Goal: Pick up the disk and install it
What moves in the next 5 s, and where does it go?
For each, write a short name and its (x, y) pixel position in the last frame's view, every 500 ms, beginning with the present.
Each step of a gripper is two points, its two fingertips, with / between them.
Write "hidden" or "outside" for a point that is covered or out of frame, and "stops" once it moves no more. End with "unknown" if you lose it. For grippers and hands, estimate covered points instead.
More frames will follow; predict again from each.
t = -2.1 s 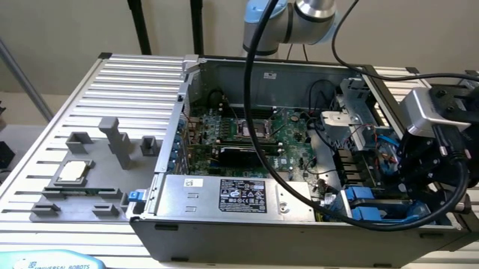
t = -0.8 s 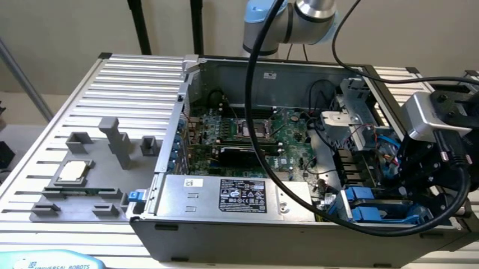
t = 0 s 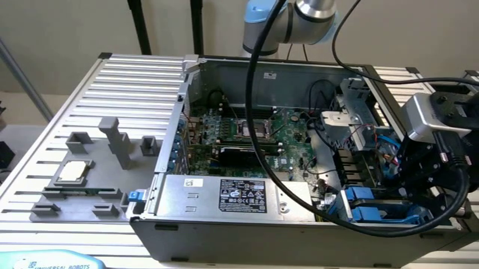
gripper: (391, 188)/(392, 193) (394, 182)/(396, 192) (401, 175)/(403, 184) (404, 170)/(407, 180) (401, 170)/(403, 179) (393, 170)/(395, 179) (392, 170)/(394, 179) (392, 170)/(394, 179) (391, 169)/(394, 178) (391, 165)/(394, 178) (392, 164)/(396, 179)

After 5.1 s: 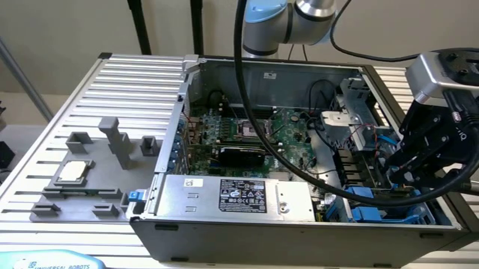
gripper: (393, 165)/(397, 179) (391, 167)/(395, 182) (390, 170)/(393, 179) (391, 173)/(392, 177) (388, 173)/(389, 177) (388, 174)/(389, 179) (385, 176)/(386, 181) (384, 178)/(386, 183) (386, 181)/(388, 185) (385, 183)/(386, 187) (385, 186)/(386, 190)

